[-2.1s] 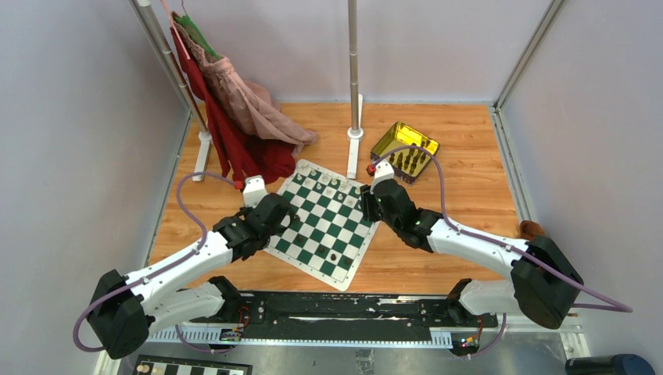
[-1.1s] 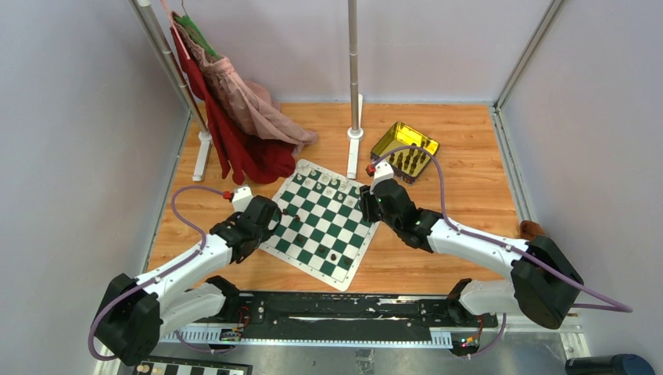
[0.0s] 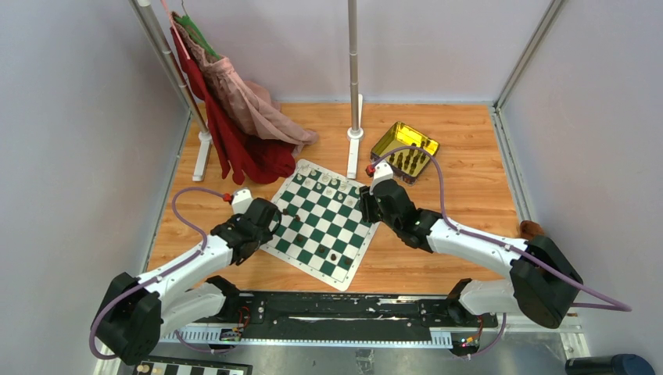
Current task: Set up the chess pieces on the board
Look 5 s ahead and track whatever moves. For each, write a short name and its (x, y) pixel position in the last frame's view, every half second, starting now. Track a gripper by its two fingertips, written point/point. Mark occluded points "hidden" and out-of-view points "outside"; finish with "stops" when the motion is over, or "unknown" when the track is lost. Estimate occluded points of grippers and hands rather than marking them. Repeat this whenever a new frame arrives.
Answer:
left gripper: (259, 237)/(268, 234) (258, 231)/(270, 227) (270, 216)/(284, 213) (270, 212)/(283, 210) (272, 211)/(283, 209) (273, 211)/(282, 209) (273, 211)/(280, 209) (273, 212)/(279, 210) (271, 212)/(278, 210) (266, 220)/(273, 218) (263, 224)/(271, 222)

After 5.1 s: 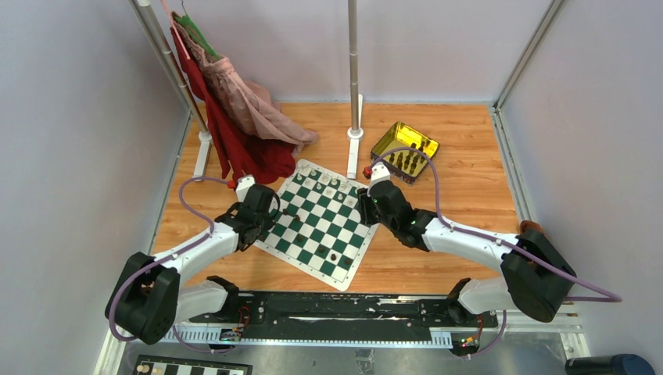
left gripper: (263, 225)/(270, 223) (263, 225)/(270, 223) (263, 225)/(270, 223) (263, 225)/(270, 223) (263, 225)/(270, 223) (263, 225)/(270, 223) (263, 225)/(271, 223) (263, 225)/(273, 223) (264, 223)/(275, 221) (270, 218)/(281, 216) (275, 214)/(286, 211)

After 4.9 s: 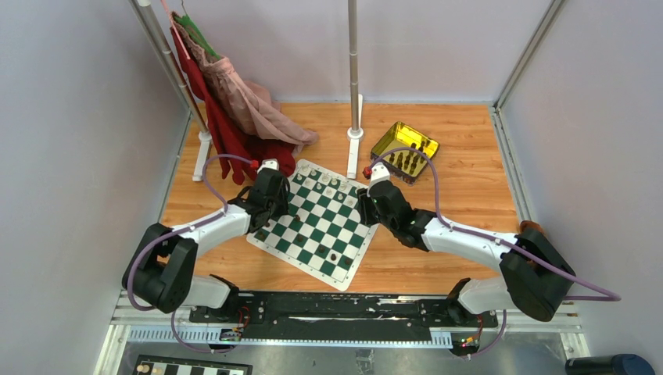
dark chess pawn: (285, 212) hidden hidden hidden hidden hidden hidden hidden hidden hidden (279, 229)
left gripper: (275, 213)/(286, 211) (278, 214)/(289, 212) (281, 214)/(289, 212) (282, 214)/(288, 212) (279, 215)/(285, 213) (274, 224)/(280, 222) (275, 229)/(281, 227) (276, 230)/(282, 228) (275, 230)/(284, 228) (277, 226)/(288, 224) (285, 220)/(297, 218)

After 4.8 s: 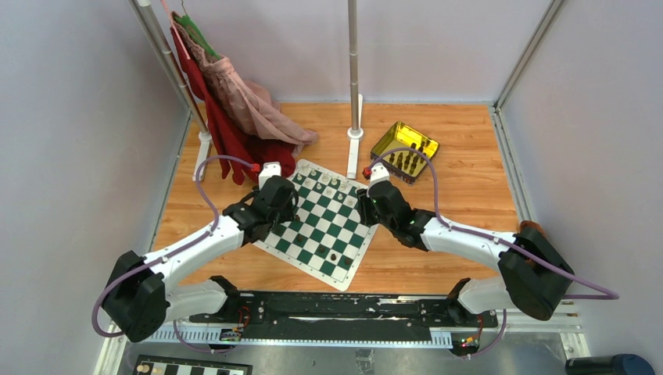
left gripper: (282, 220)/(294, 218) (291, 221)/(302, 219) (293, 221)/(304, 219) (294, 220)/(303, 218) (294, 220)/(301, 218) (294, 220)/(301, 218) (292, 220)/(300, 218) (286, 228)/(293, 225) (287, 234)/(294, 232) stops

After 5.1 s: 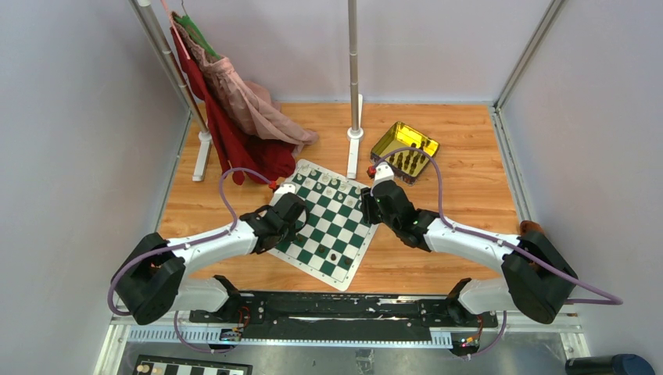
left gripper: (288, 235)/(295, 233) (287, 235)/(296, 233) (287, 233)/(298, 231) (285, 230)/(298, 228) (283, 221)/(301, 222) (282, 207)/(308, 209) (285, 198)/(314, 199) (279, 202)/(308, 203) stops
right gripper: (366, 221)/(374, 223) (366, 221)/(374, 223) (366, 221)/(374, 223) (366, 220)/(374, 222) (369, 206)/(379, 208) (385, 160)/(397, 161) (393, 141)/(406, 142) (393, 139)/(407, 140) (393, 148)/(407, 149) (396, 156)/(410, 157) (398, 161)/(411, 161)

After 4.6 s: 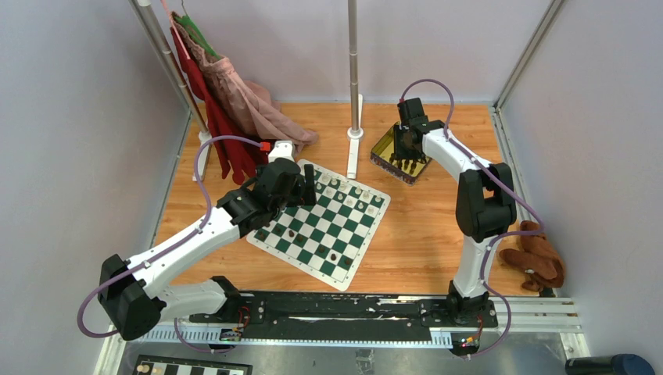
dark chess piece: (407, 162) (407, 162) (407, 162) (407, 162) (407, 162) (407, 159) (406, 154) (400, 152) (365, 162) (318, 190) (290, 216)
left gripper: (283, 203)/(312, 204) (283, 203)/(312, 204) (283, 204)/(312, 205) (284, 204)/(313, 205) (283, 204)/(312, 205) (281, 204)/(309, 206) (278, 205)/(306, 207) (275, 206)/(304, 208) (268, 209)/(297, 210) (252, 214)/(280, 212) (237, 221)/(263, 214)
right gripper: (397, 159)/(411, 160) (399, 162)/(411, 162) (399, 163)/(411, 162) (400, 164)/(410, 163) (401, 163)/(409, 162) (402, 159)/(409, 159) (402, 154)/(409, 154) (396, 152)/(403, 153) (364, 163)/(370, 166) (317, 191)/(322, 188) (288, 218)/(293, 214)

